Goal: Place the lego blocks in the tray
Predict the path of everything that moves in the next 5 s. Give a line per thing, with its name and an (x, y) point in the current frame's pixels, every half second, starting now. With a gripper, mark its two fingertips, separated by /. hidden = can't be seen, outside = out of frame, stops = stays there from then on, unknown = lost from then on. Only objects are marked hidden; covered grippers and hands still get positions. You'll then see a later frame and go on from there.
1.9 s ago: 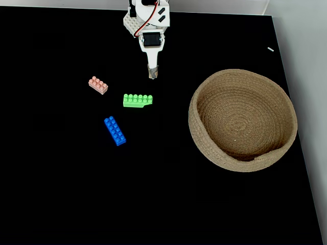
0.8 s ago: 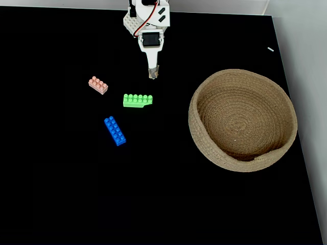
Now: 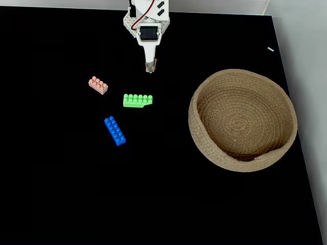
green lego block: (137, 101) (137, 101) (137, 101) (137, 101) (141, 94) (167, 76) (209, 79) (236, 88) (205, 107) stops
white robot gripper: (150, 72)/(152, 69) (144, 78)/(150, 69) (125, 100)/(134, 89) (126, 107)/(134, 93) (133, 100)/(136, 91) (161, 82)/(163, 73) (205, 85)/(204, 76) (232, 94)/(230, 86) (218, 105)/(220, 90) (123, 108)/(143, 96) (100, 127)/(125, 113)

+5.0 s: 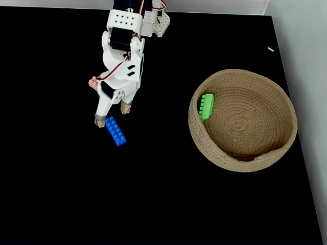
blue lego block: (115, 131) (111, 132) (111, 133) (140, 112) (218, 71) (221, 83) (224, 95) (226, 104) stops
pink lego block: (98, 85) (98, 85) (98, 85) (98, 85) (98, 85) (98, 85) (98, 85) (98, 85) (98, 85) (98, 85) (115, 84)
white robot gripper: (100, 127)/(125, 113) (91, 134)/(116, 119) (99, 134)/(111, 125) (128, 114)/(138, 103) (207, 76)/(213, 63) (176, 84)/(186, 69) (145, 91)/(160, 75) (116, 98)/(135, 80) (96, 98)/(116, 79) (88, 96)/(103, 80) (109, 91)/(118, 80)

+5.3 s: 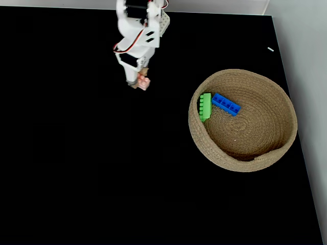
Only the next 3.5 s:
pink lego block: (140, 81) (220, 76) (230, 112) (241, 147) (243, 154) stops
white robot gripper: (133, 88)/(143, 76) (219, 82)/(221, 70) (209, 83)/(212, 75) (200, 84)/(203, 80) (177, 84)/(179, 81) (160, 82)/(161, 80) (158, 80)/(158, 78) (158, 80)/(158, 78)

